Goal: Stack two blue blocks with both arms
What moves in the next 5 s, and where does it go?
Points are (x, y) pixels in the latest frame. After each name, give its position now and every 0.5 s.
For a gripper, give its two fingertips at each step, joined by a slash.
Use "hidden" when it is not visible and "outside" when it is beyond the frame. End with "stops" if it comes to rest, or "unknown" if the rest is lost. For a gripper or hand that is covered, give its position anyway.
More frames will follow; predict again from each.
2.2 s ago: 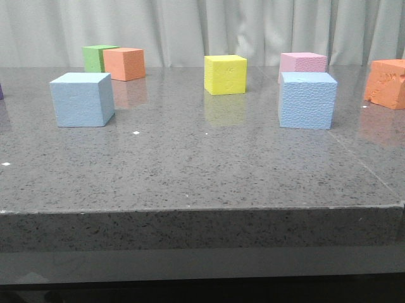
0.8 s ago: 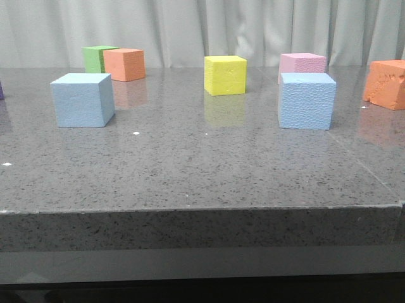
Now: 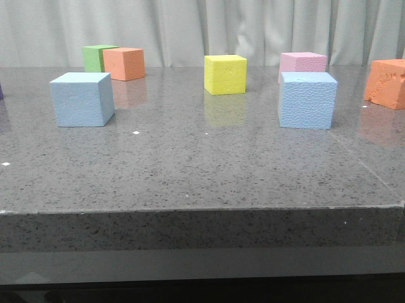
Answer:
textured blue block: (307, 100) (307, 100) (307, 100) (307, 100) (307, 100) (307, 100) (301, 98) (273, 89) (244, 81) (226, 82) (223, 98)
robot's right gripper: outside outside outside outside (321, 6)/(371, 12) (289, 26)/(336, 32) (280, 56)/(330, 63) (281, 96)/(320, 100) (231, 58)/(269, 64) (200, 85)/(237, 86) (193, 84)/(239, 85)

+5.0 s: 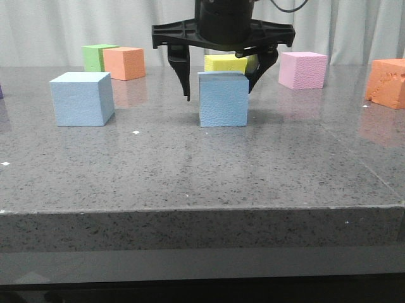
smooth blue block: (82, 99) (82, 99) (82, 99) (82, 99) (82, 99) (82, 99) (82, 99) (81, 99) (81, 99) (77, 88) (103, 40)
robot's left gripper: outside outside outside outside outside outside outside/(40, 9) (57, 62)/(96, 66) (64, 102)/(103, 105) (69, 107)/(100, 110) (92, 42)/(119, 47)
robot's right gripper: (193, 84)/(239, 85) (202, 45)/(253, 46) (315, 1)/(366, 4) outside outside stops

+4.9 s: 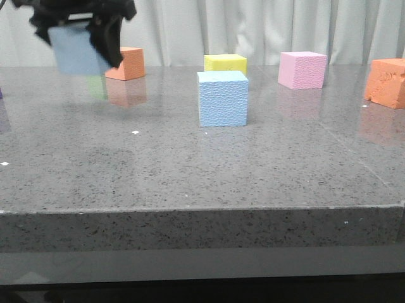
smooth blue block: (81, 49) (202, 2) (222, 23) (224, 37) (227, 44) (229, 50) stops
robot's left gripper: (78, 61)/(107, 65) outside/(210, 15) (228, 36)/(233, 55) (225, 38)/(228, 58) (226, 41)/(230, 63) (226, 40)/(230, 65) (221, 10)/(230, 33) outside outside outside outside

